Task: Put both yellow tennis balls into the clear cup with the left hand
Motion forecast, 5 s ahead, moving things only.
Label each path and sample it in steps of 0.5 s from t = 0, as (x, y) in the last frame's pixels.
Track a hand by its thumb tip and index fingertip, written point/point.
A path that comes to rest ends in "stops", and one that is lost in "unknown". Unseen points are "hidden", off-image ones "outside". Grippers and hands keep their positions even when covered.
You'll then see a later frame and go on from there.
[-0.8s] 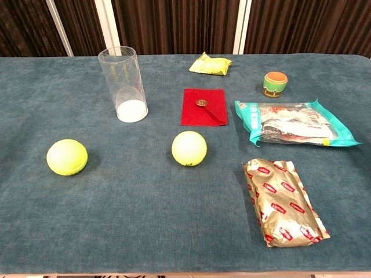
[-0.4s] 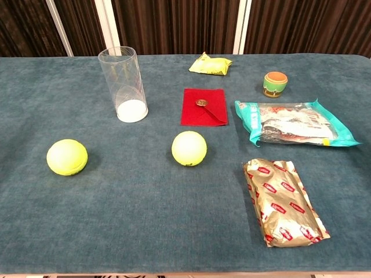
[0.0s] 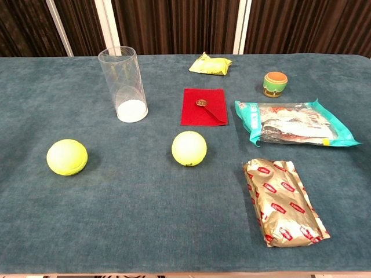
yellow tennis ball: (67, 157) (67, 157) (67, 157) (67, 157) (63, 153) (54, 134) (55, 9) (95, 5) (112, 38) (118, 52) (132, 101)
left robot hand: outside (0, 130)/(27, 80) (34, 158)/(70, 105) (58, 184)/(99, 131) (63, 179)/(92, 143) (66, 153)/(79, 136) (73, 31)/(83, 10) (106, 25)/(114, 6) (122, 58)/(131, 42) (120, 61)/(137, 34) (126, 50)/(144, 18)

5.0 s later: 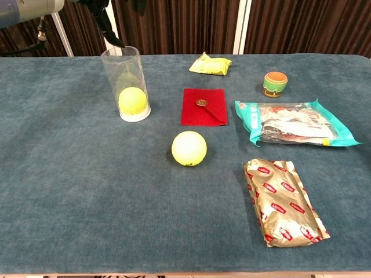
yellow tennis ball: (189, 148) (189, 148) (189, 148) (189, 148) (188, 149) (178, 79) (141, 32) (118, 25) (124, 55) (127, 76) (125, 76)
left robot hand: (124, 46)/(141, 15) (151, 104)/(183, 67) (170, 146)/(208, 108) (179, 167)/(212, 134) (187, 170)/(206, 150) (181, 101)/(198, 79) (148, 54)/(160, 32) (127, 45)/(136, 25) (122, 54)/(136, 26) outside outside

